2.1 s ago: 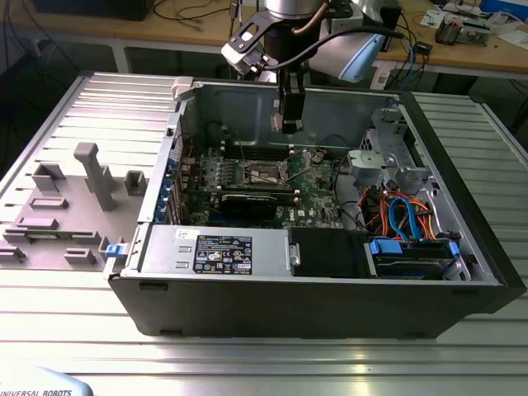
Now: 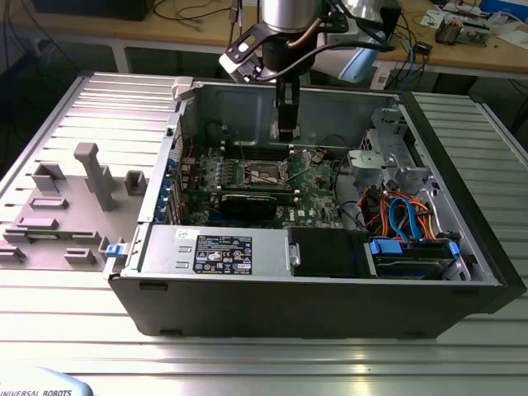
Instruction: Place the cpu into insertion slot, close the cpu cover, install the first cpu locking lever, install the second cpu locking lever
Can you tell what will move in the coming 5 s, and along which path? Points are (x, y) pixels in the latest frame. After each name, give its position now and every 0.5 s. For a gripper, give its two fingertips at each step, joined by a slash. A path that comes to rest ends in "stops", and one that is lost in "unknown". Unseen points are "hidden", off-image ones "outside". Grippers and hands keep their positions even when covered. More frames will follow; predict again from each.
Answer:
silver square CPU: (285, 130) (284, 134) (282, 138) (282, 139) (281, 139) (281, 139) (281, 140) (280, 141) (277, 144) (273, 148) (273, 150)
gripper: (285, 141)/(284, 125) (283, 144)/(283, 128) (283, 147)/(281, 131) (282, 148)/(281, 132) (282, 148)/(281, 132) (282, 148)/(281, 132) (282, 148)/(281, 132) (282, 149)/(280, 133) (277, 153)/(275, 137) (273, 156)/(272, 140) (273, 158)/(272, 142)

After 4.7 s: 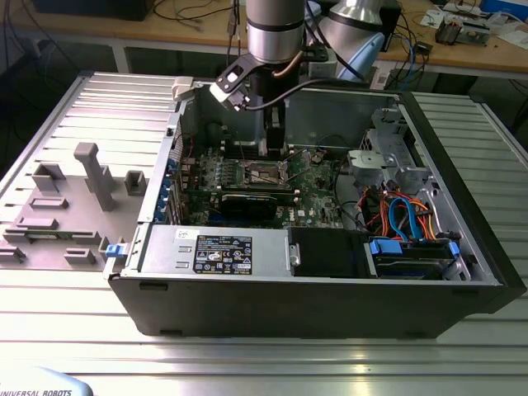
silver square CPU: (273, 148) (272, 151) (271, 153) (270, 157) (269, 159) (268, 161) (268, 162) (268, 162) (268, 162) stops
gripper: (273, 157)/(272, 141) (273, 159)/(271, 142) (271, 163)/(270, 146) (270, 166)/(269, 150) (269, 169)/(268, 153) (269, 172)/(267, 156) (268, 172)/(267, 156) (268, 172)/(267, 156) (269, 172)/(267, 156) (268, 174)/(267, 159) (267, 176)/(266, 160)

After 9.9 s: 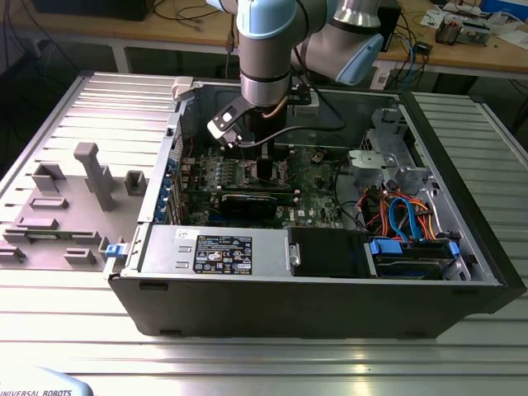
gripper: (264, 183)/(263, 165) (264, 182)/(264, 162) (264, 178)/(264, 159) (264, 173)/(264, 162) (264, 168)/(264, 167) stops

